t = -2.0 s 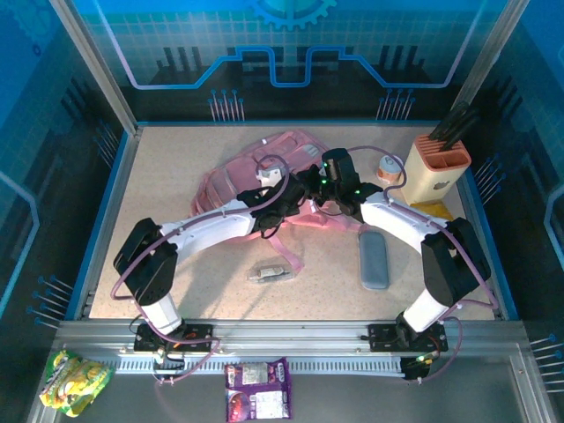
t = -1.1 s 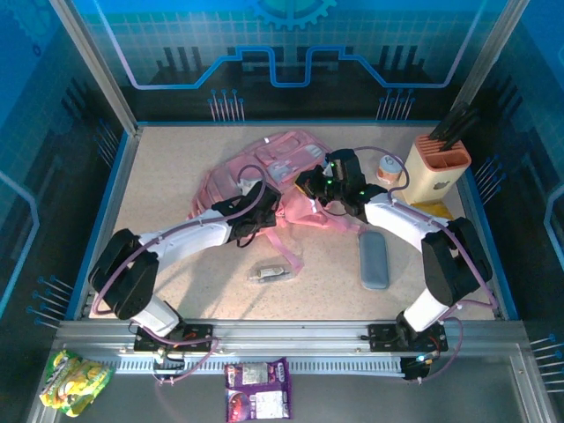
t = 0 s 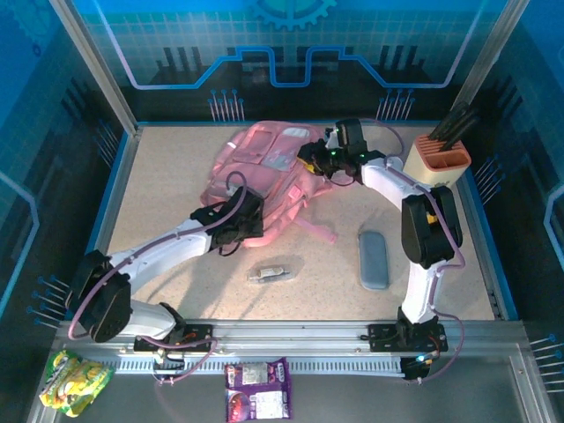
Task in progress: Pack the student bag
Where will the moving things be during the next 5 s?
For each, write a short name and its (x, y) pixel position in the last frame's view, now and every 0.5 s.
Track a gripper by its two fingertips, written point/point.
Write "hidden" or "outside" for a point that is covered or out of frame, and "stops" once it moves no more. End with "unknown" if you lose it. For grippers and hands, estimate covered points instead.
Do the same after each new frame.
robot's left gripper: (252, 223)/(253, 223) (268, 222)/(269, 222) (271, 223)/(272, 223) (244, 225)/(244, 225) (272, 225)/(272, 225) (279, 222)/(279, 222) (280, 223)/(280, 223) (280, 222)/(281, 222) (264, 231)/(264, 231) (241, 219)/(241, 219) (239, 207)/(239, 207)
robot's right gripper: (297, 157)/(302, 163) (289, 200)/(299, 208) (285, 204)/(286, 205) (297, 197)/(298, 198) (300, 167)/(307, 172) (302, 194)/(313, 203) (285, 201)/(295, 209) (290, 200)/(291, 200) (300, 184)/(301, 184) (304, 192)/(305, 192) (300, 190)/(303, 194)

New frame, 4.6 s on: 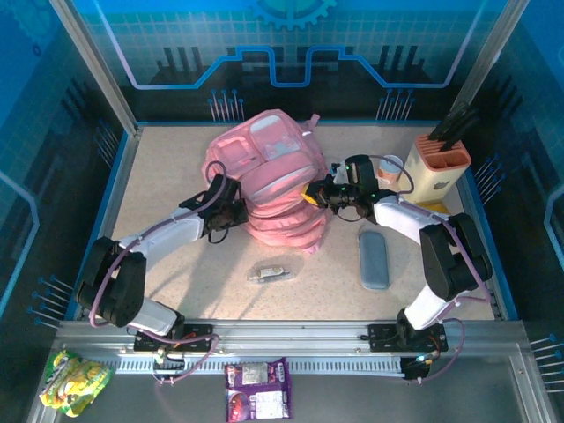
blue-grey pencil case: (374, 260) (374, 260) (374, 260) (374, 260) (374, 260) (374, 260) (374, 260) (369, 258) (366, 257) (364, 253) (362, 245)
robot's left gripper: (239, 214)/(239, 214) (240, 207)/(240, 207) (243, 209)/(243, 209) (245, 219)/(246, 219) (230, 208)/(230, 208) (218, 226)/(233, 221) (249, 240)/(274, 237) (256, 238)/(285, 234) (256, 238)/(286, 234) (258, 235)/(288, 231) (262, 204)/(294, 212)
robot's right gripper: (304, 194)/(304, 194) (295, 188)/(301, 195) (269, 207)/(276, 212) (278, 209)/(280, 210) (292, 206)/(293, 207) (300, 210)/(317, 215) (358, 246)/(390, 255) (355, 262)/(385, 273) (351, 267)/(382, 275) (349, 267)/(373, 272) (351, 259)/(373, 262)

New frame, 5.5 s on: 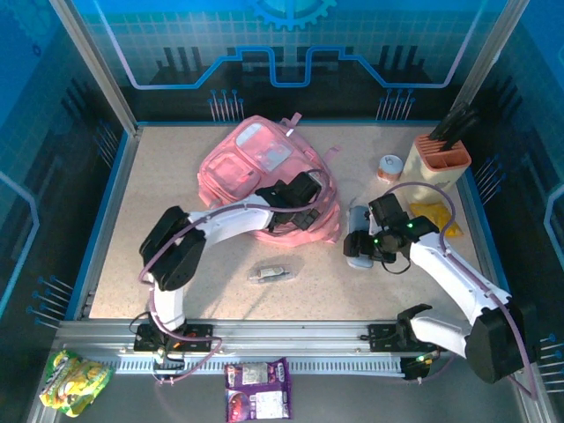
blue-grey pencil case: (360, 237) (356, 232) (335, 218) (302, 193) (286, 182) hidden hidden hidden hidden hidden hidden
robot's left gripper: (283, 193)/(307, 213) (297, 193)/(301, 197) (291, 166)/(292, 167) (283, 154)/(284, 154) (270, 145)/(271, 145) (273, 148)/(274, 149) (275, 151)/(282, 152) (230, 189)/(247, 182) (218, 202)/(224, 194) (226, 201)/(230, 193) (242, 190)/(243, 189)
robot's right gripper: (348, 250)/(370, 254) (346, 247)/(368, 250) (331, 234)/(352, 234) (286, 205)/(304, 204) (278, 199)/(300, 197) (281, 205)/(292, 204) (294, 203)/(309, 202) (305, 216)/(322, 215) (297, 227)/(314, 227) (296, 225)/(314, 226) (294, 221)/(312, 221)

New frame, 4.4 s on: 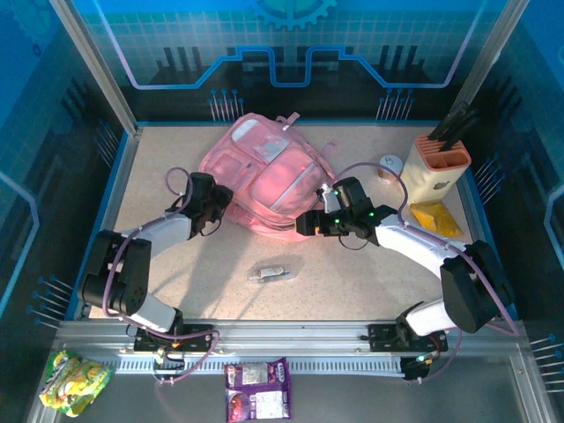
pink backpack: (268, 178) (276, 177) (283, 176) (291, 175) (295, 175) (299, 177) (302, 180) (300, 180) (300, 180) (298, 180) (294, 182)
robot's left gripper: (224, 202)/(228, 194) (239, 193)/(240, 192) (248, 188)/(248, 187) (266, 197)/(266, 197) (271, 202)/(271, 202) (276, 204)/(276, 204) (281, 209)/(281, 209) (280, 209)/(280, 209) (280, 209)/(280, 209) (279, 210)/(279, 209) (270, 208)/(271, 207)
robot's right gripper: (297, 227)/(314, 227) (294, 221)/(312, 221) (298, 223)/(317, 222) (286, 232)/(301, 228) (272, 223)/(284, 219) (280, 216)/(292, 215) (294, 215)/(303, 215) (288, 216)/(299, 216) (291, 217)/(298, 216) (295, 218)/(296, 217) (308, 219)/(309, 219)

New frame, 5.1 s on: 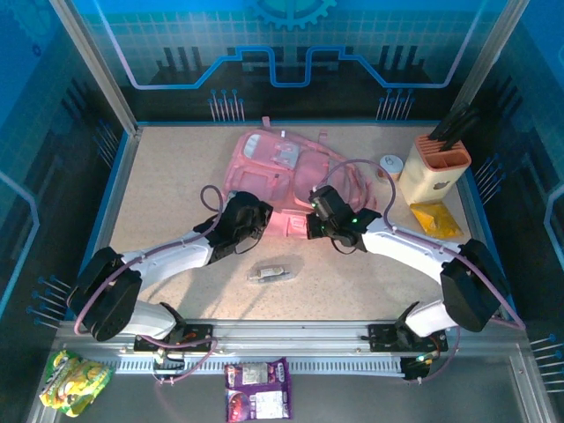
pink backpack: (293, 182) (292, 182) (290, 182) (284, 181) (277, 181) stops
robot's left gripper: (269, 208)/(269, 208) (266, 210)/(266, 210) (266, 212)/(267, 211) (249, 201)/(249, 201) (236, 186)/(237, 184) (248, 223)/(256, 208) (271, 238)/(277, 227) (276, 230)/(280, 220) (273, 222)/(273, 222) (253, 208)/(253, 208) (223, 195)/(231, 185)
robot's right gripper: (314, 221)/(315, 220) (312, 228)/(320, 227) (315, 228)/(317, 228) (324, 218)/(325, 218) (304, 229)/(305, 228) (303, 233)/(303, 233) (303, 235)/(303, 235) (302, 235)/(302, 235) (305, 231)/(306, 231) (310, 216)/(310, 216) (276, 227)/(276, 227)

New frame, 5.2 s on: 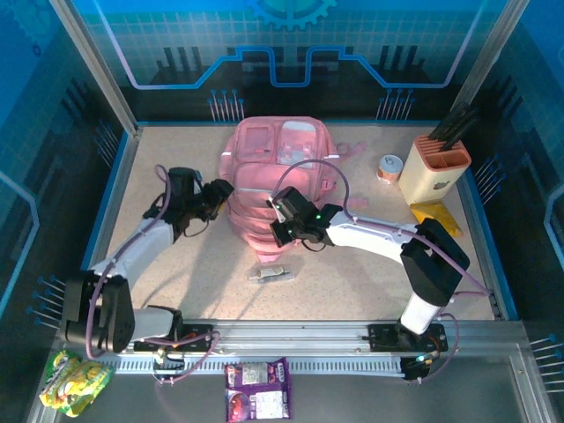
robot's left gripper: (225, 202)/(233, 190) (257, 220)/(262, 211) (256, 224)/(260, 215) (259, 219)/(260, 218) (259, 217)/(259, 217) (257, 212)/(257, 212) (235, 205)/(235, 205) (216, 192)/(219, 188) (238, 225)/(245, 210) (252, 227)/(255, 219) (249, 217)/(249, 217)
robot's right gripper: (277, 230)/(277, 230) (277, 230)/(277, 230) (276, 230)/(276, 230) (275, 231)/(275, 231) (271, 234)/(276, 232) (276, 227)/(277, 227) (305, 220)/(306, 220) (283, 221)/(284, 221) (280, 229)/(280, 229) (279, 229)/(280, 229) (286, 221)/(286, 220)

